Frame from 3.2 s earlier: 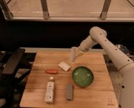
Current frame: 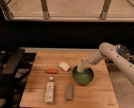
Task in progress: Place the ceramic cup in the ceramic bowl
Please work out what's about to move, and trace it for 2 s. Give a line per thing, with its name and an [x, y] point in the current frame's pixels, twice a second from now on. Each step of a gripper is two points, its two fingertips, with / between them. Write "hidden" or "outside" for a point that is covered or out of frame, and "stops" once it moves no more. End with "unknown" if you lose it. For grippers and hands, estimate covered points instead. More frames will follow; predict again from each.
white ceramic cup: [81, 65] [81, 65] [81, 65] [84, 63] [85, 62]
robot's right gripper: [83, 67]/[83, 66] [83, 67]/[83, 66] [83, 67]/[83, 66] [83, 70]/[83, 63] [88, 72]/[86, 58]

